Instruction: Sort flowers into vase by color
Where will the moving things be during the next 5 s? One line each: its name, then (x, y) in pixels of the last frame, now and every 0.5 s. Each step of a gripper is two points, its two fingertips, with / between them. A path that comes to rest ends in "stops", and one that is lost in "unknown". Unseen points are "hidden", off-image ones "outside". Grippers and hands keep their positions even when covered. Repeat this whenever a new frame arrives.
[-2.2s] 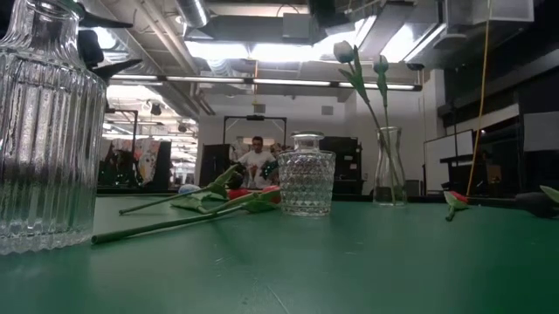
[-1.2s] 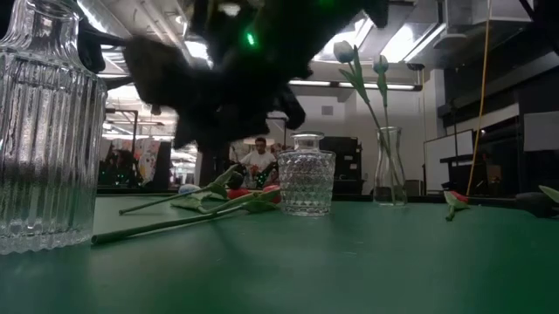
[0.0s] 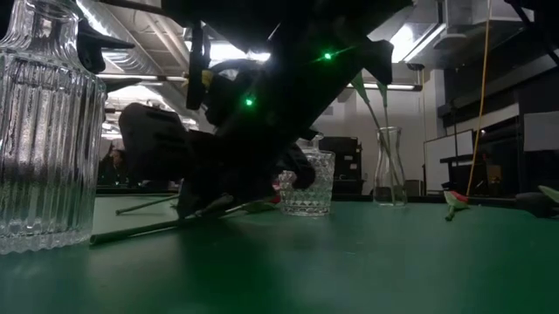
light blue tulip: (201, 201) (185, 204) hidden hidden hidden hidden hidden hidden hidden hidden (452, 10)
dark purple tulip: (190, 193) (177, 192) (197, 178) (226, 160) (252, 173) (239, 201) stops
robot's right gripper: (188, 219)/(205, 219) (194, 214)/(195, 214) (208, 135)/(209, 135) (228, 32)/(228, 32) outside outside outside outside outside outside outside

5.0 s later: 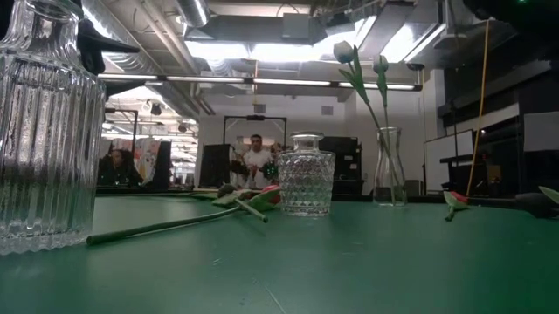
light blue tulip: (452, 10) (400, 18) (348, 26) (372, 23) (360, 31) (345, 44) (339, 54) (339, 54) (339, 54) (342, 48) (344, 43)
robot's left gripper: (143, 84)/(139, 54) (145, 101)/(144, 73) (145, 106)/(144, 79) (146, 110)/(145, 83) (146, 123)/(146, 97) (145, 128)/(147, 103) (145, 128)/(147, 103) (145, 128)/(148, 102) (173, 65)/(170, 38) (256, 51)/(259, 31) (310, 48)/(312, 30)
robot's right gripper: outside (376, 22)/(376, 22) (359, 41)/(359, 41) (384, 28)/(384, 28) (369, 41)/(369, 41) (353, 56)/(353, 56) (348, 69)/(348, 69) (348, 70)/(348, 70) (348, 69)/(348, 69) (350, 62)/(350, 62) (351, 57)/(351, 57)

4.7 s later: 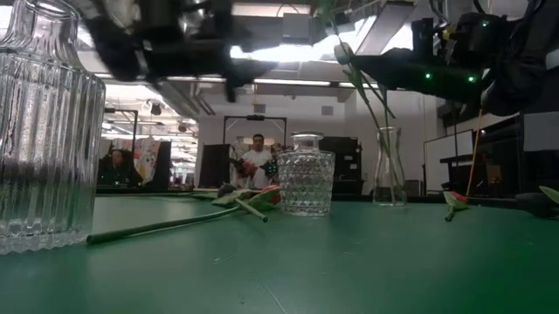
light blue tulip: (344, 44) (344, 43) (344, 43) (344, 43) (344, 43) (344, 43) (342, 44) (340, 47) (338, 51) (344, 53) (351, 59)
robot's left gripper: (283, 62)/(284, 43) (315, 46)/(318, 29) (334, 45)/(337, 28) (334, 47)/(338, 31) (343, 49)/(346, 35) (345, 44)/(345, 44) (344, 48)/(345, 48) (342, 54)/(342, 54) (340, 50)/(340, 50) (348, 57)/(348, 57) (351, 54)/(351, 54)
robot's right gripper: (351, 57)/(351, 57) (351, 55)/(351, 55) (350, 55)/(350, 55) (350, 55)/(350, 55) (350, 55)/(350, 55) (350, 55)/(350, 55) (350, 55)/(351, 57) (350, 53)/(351, 56) (365, 20)/(365, 24) outside outside

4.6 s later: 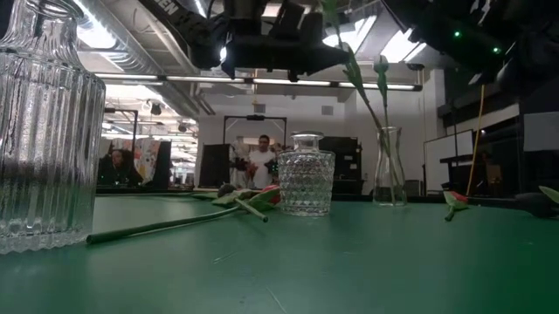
light blue tulip: (345, 54) (352, 60) (359, 65) (362, 67) (363, 71) (364, 73) (366, 89) (366, 105) (364, 110) stops
robot's left gripper: (348, 57)/(348, 57) (356, 58)/(356, 58) (364, 72)/(364, 72) (366, 71)/(367, 71) (365, 79)/(366, 79) (368, 77)/(368, 77) (368, 76)/(372, 74) (365, 83)/(373, 81) (339, 98)/(346, 98) (255, 142)/(259, 142) (203, 165)/(207, 164)
robot's right gripper: outside outside outside outside (363, 36)/(365, 38) (361, 41)/(363, 43) (369, 26)/(371, 29) (370, 26)/(371, 29) (372, 20)/(373, 24) stops

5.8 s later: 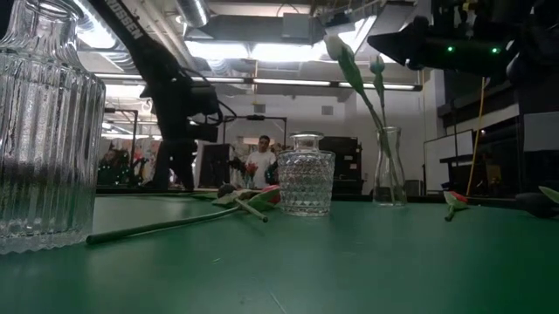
red tulip with spreading leaves: (204, 195) (199, 131) (194, 67) (199, 17) (244, 24) (288, 31) (300, 42) (303, 61) (306, 70) (308, 85) (307, 108)
robot's left gripper: (192, 191)/(192, 192) (186, 203)/(186, 204) (210, 143)/(210, 143) outside outside outside outside (314, 31)/(314, 30) (316, 51)/(317, 47) (315, 68)/(316, 52) (292, 67)/(295, 48)
robot's right gripper: (369, 38)/(371, 41) (370, 40)/(372, 44) (372, 36)/(375, 40) (373, 34)/(376, 38) (373, 32)/(375, 36) (372, 29)/(374, 34) (372, 29)/(373, 34) (372, 25)/(373, 30) (373, 21)/(372, 27) (370, 28)/(370, 34) (374, 58)/(374, 65)

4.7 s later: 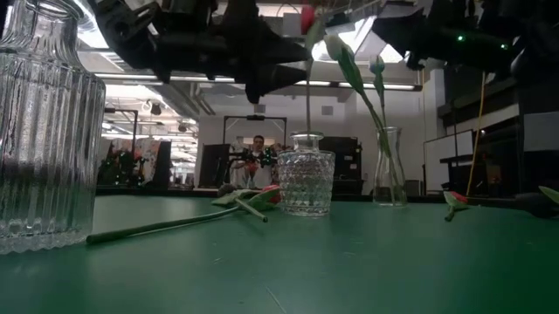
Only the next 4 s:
red tulip with spreading leaves: (308, 92) (305, 108) stops
robot's left gripper: (309, 75)/(311, 56) (287, 60)/(289, 41) (262, 63)/(263, 45) (215, 42)/(213, 23) (206, 48)/(200, 31) (203, 52)/(196, 36) (202, 52)/(195, 36) (202, 53)/(195, 36) (200, 57)/(192, 41)
robot's right gripper: (375, 22)/(375, 28) (382, 63)/(383, 70) (445, 103)/(453, 108) (442, 155)/(457, 158) (450, 170)/(466, 171) (439, 196)/(454, 197) (437, 196)/(470, 198) (443, 216)/(473, 216) (454, 217)/(460, 217)

